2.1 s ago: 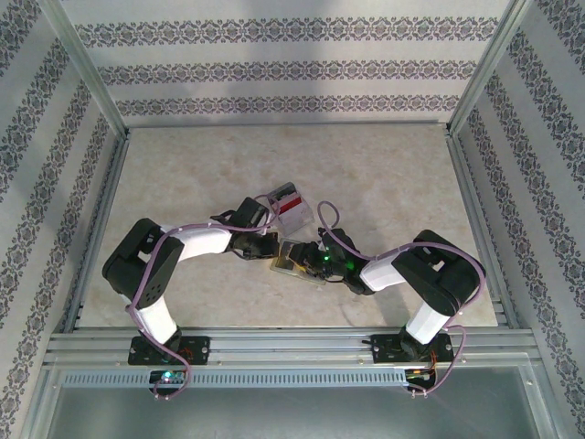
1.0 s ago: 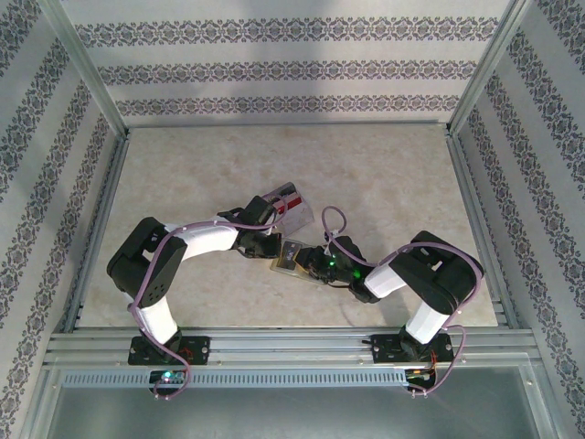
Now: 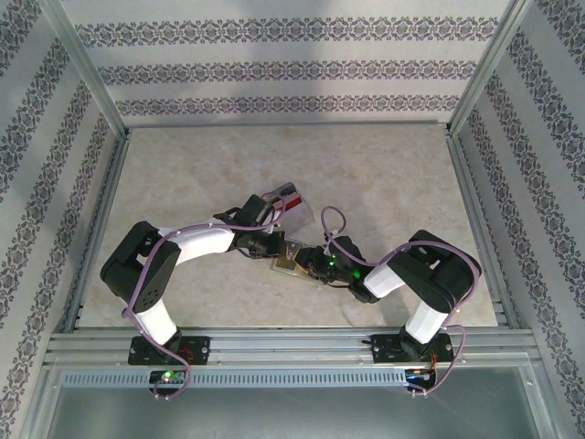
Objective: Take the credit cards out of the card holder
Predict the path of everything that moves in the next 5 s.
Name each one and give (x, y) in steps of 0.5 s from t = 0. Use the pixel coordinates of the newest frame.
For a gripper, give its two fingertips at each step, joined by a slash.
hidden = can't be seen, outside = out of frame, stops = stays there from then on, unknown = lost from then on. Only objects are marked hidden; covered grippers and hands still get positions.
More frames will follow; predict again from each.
black credit card: (289, 255) (289, 255) (289, 255) (289, 255) (289, 255) (290, 256) (292, 256) (300, 257) (314, 254) (329, 232) (318, 214)
robot's left gripper: (285, 254)/(285, 254) (282, 254)/(282, 254) (280, 254)/(281, 254) (279, 254)/(280, 254) (279, 254)/(279, 254) (279, 254)/(279, 254) (279, 254)/(279, 254) (279, 254)/(279, 254) (279, 253)/(280, 253) (272, 223)/(278, 222) (239, 195)/(251, 200)
robot's right gripper: (294, 258)/(297, 261) (294, 257)/(297, 261) (294, 257)/(296, 261) (294, 257)/(296, 261) (293, 257)/(296, 260) (297, 259)/(299, 261) (298, 261)/(298, 261) (305, 262)/(305, 262) (317, 261)/(317, 261) (336, 237)/(336, 237) (329, 208)/(329, 208)

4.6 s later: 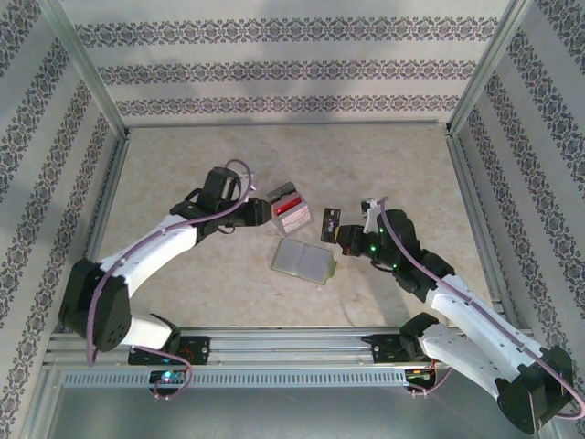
black credit card: (331, 226) (315, 211) (294, 227) (288, 234) (286, 239) (286, 240) (286, 239) (285, 238) (282, 227) hidden hidden
robot's left gripper: (266, 213)/(272, 213) (235, 196)/(248, 204) (247, 220)/(254, 237) (272, 237)/(275, 252) (288, 238)/(290, 248) (290, 246)/(290, 246) (288, 241)/(288, 242) (287, 239)/(287, 240) (267, 225)/(278, 249) (223, 219)/(245, 240) (218, 220)/(241, 241)
robot's right gripper: (336, 231)/(336, 231) (325, 207)/(325, 207) (315, 227)/(315, 227) (311, 233)/(311, 232) (308, 234)/(307, 234) (306, 242)/(305, 231) (301, 243)/(298, 227) (301, 236)/(301, 232) (302, 227)/(302, 227) (292, 208)/(292, 208) (285, 195)/(285, 195)

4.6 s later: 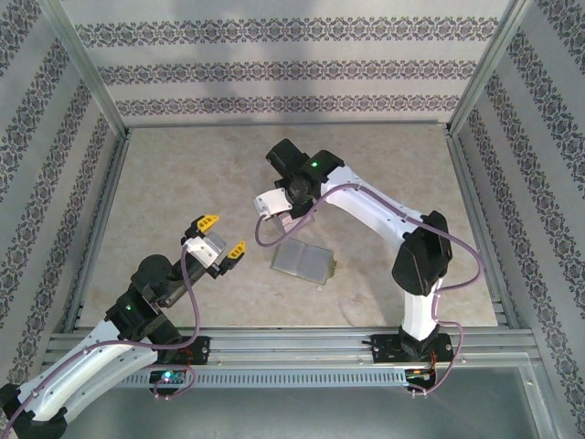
robot's left gripper: (222, 219)/(244, 240) (218, 220)/(241, 240) (215, 217)/(242, 240) (214, 216)/(242, 241) (214, 216)/(244, 241) (216, 216)/(245, 242) (218, 213)/(249, 238) (207, 202)/(242, 219) (167, 199)/(204, 198) (153, 215)/(188, 209) (156, 219)/(190, 214)
robot's right gripper: (289, 205)/(289, 205) (285, 195)/(285, 195) (283, 194)/(283, 194) (283, 193)/(283, 193) (281, 193)/(280, 191) (282, 193)/(279, 186) (283, 181)/(281, 167) (308, 184)/(323, 152) (363, 192)/(398, 178) (378, 212)/(411, 210) (374, 209)/(405, 207)

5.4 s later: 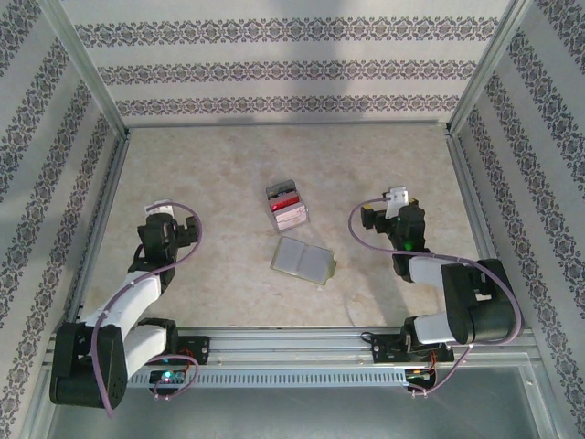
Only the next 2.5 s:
robot's left gripper: (155, 224)/(188, 219) (156, 222)/(189, 219) (166, 210)/(198, 209) (176, 206)/(207, 208) (177, 199)/(208, 201) (175, 200)/(206, 201)
robot's right gripper: (369, 204)/(400, 200) (376, 201)/(407, 201) (381, 196)/(412, 198) stops

